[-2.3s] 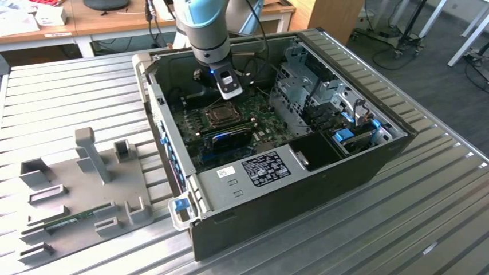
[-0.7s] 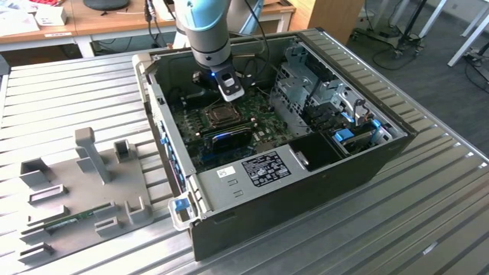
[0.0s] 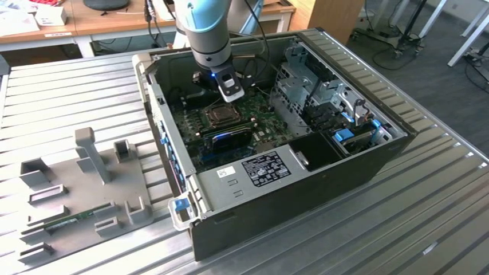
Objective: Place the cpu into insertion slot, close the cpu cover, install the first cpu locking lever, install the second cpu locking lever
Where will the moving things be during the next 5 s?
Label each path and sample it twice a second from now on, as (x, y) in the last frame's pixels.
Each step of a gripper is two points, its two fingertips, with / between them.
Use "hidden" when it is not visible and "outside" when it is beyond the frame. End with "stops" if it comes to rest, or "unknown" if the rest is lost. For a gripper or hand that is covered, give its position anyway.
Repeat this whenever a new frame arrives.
gripper: (224, 94)/(224, 94) (224, 92)/(224, 92) (224, 91)/(223, 91) (221, 91)/(221, 91) (218, 91)/(218, 91) (216, 90)/(216, 90) (216, 90)/(216, 90) (215, 91)/(215, 91) stops

